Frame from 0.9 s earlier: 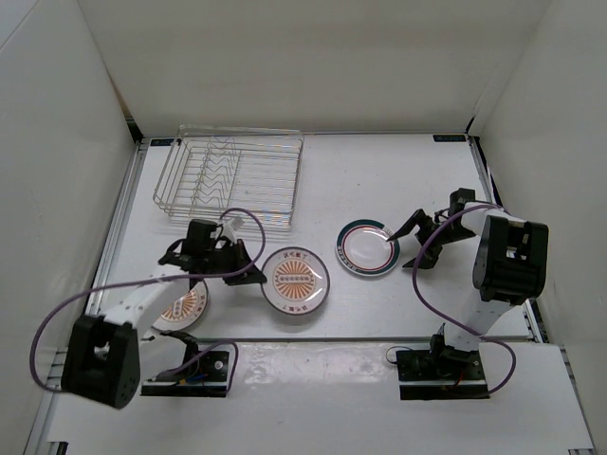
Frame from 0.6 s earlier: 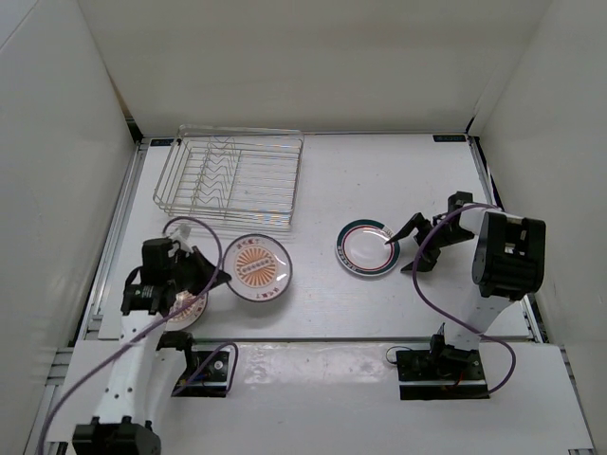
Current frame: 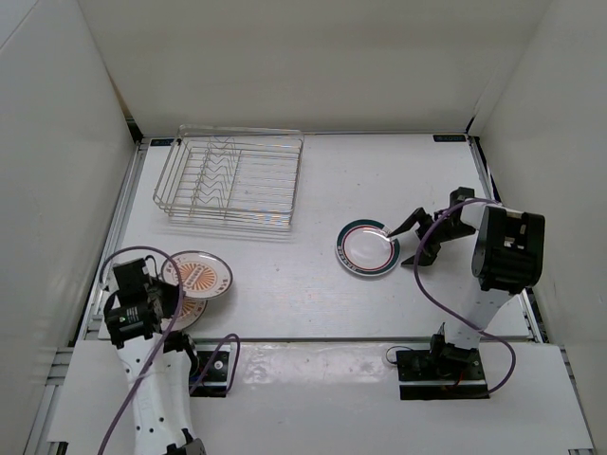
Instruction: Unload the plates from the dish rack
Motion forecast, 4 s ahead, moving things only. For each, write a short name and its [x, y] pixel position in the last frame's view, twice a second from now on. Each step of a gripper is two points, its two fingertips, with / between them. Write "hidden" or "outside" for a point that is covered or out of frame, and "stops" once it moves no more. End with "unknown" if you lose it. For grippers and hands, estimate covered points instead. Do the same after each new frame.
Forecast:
white plate with orange sunburst: [196, 275] [173, 287] [176, 296] [186, 289] stops
white plate with orange sunburst: [175, 300] [175, 300] [179, 297] [187, 289] [189, 286] hidden hidden hidden hidden
robot's left gripper: [182, 292]/[182, 292] [160, 303]/[160, 303] [164, 316]/[164, 316] [178, 315]/[178, 312] [174, 327]/[179, 296] [154, 295]/[166, 262] [151, 272]/[174, 245] [166, 265]/[193, 248] [176, 272]/[207, 265]
robot's right gripper: [388, 238]/[402, 262] [392, 236]/[404, 261] [395, 232]/[405, 258] [398, 231]/[407, 257] [398, 230]/[407, 257] [398, 227]/[408, 252] [378, 230]/[389, 251] [395, 213]/[414, 234] [413, 220]/[434, 244]

